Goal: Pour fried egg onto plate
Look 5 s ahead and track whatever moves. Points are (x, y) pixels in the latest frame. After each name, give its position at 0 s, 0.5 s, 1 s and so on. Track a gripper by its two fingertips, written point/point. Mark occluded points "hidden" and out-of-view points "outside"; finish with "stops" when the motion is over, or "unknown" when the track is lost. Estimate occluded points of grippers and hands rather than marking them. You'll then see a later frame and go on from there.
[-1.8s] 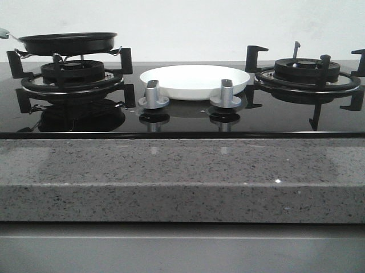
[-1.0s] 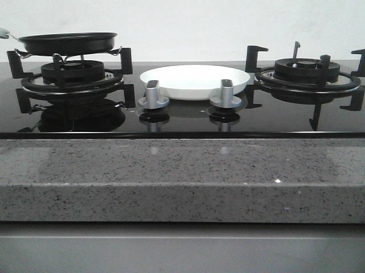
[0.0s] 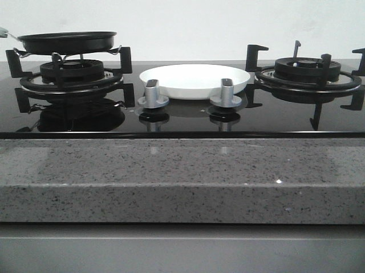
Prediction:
white plate: (195, 82) (195, 82) (195, 82) (195, 82) (195, 82) (195, 82) (195, 82) (195, 82) (195, 82) (193, 82) (188, 72)
robot's right gripper: outside outside outside outside outside (266, 0)/outside (233, 43)/(267, 40) (229, 50)/(251, 48) (236, 62)/(254, 60) (230, 74)/(245, 73) (235, 62)/(236, 62)

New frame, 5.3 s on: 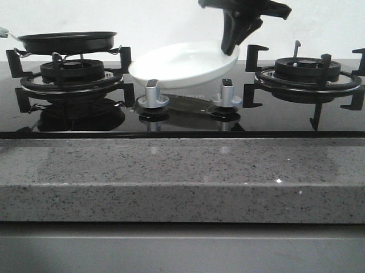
white plate: (184, 64) (180, 53) (196, 62) (187, 64) stops
robot's right gripper: (232, 47)/(234, 47) (232, 39)/(234, 39) (253, 45)/(254, 45) (245, 47)/(247, 47) stops

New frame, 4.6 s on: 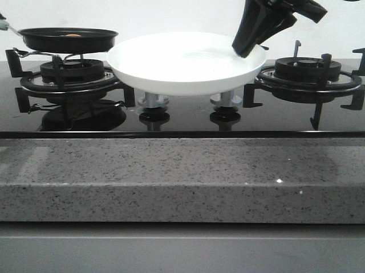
black frying pan: (68, 40) hidden hidden (139, 3) (153, 5) (164, 4) (182, 1) hidden hidden (70, 33) (68, 42)
fried egg: (72, 38) hidden hidden (144, 7) (163, 24) (186, 57) (189, 60) stops

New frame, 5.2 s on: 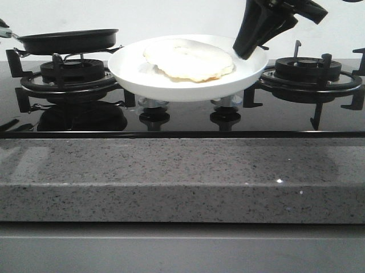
white plate: (188, 68) (188, 68) (188, 68) (188, 68) (188, 68) (188, 68) (188, 68) (188, 68) (188, 68) (186, 66) (187, 35)
fried egg: (189, 60) (189, 60) (189, 60) (189, 60) (189, 60) (189, 60) (189, 60) (189, 60) (189, 60) (188, 58) (189, 30)
robot's right gripper: (245, 48)/(247, 49) (245, 48)/(247, 49) (245, 48)/(247, 49) (245, 48)/(247, 49) (245, 48)/(247, 49) (245, 48)/(247, 49) (245, 48)/(247, 49) (245, 48)/(247, 49) (245, 48)/(247, 49) (245, 48)/(247, 49) (239, 19)/(240, 19)

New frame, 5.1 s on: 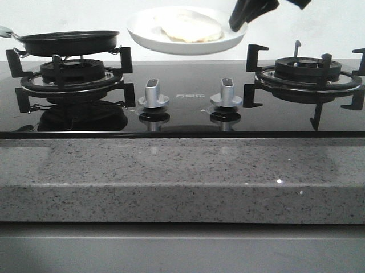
white plate: (187, 31) (195, 79) (196, 84) stops
fried egg: (189, 26) (194, 75) (194, 78) stops
robot's right gripper: (240, 22)/(241, 23) (243, 70)/(244, 70) (240, 75)/(248, 77) (241, 30)/(257, 35) (250, 29)/(251, 29) outside outside outside outside outside outside

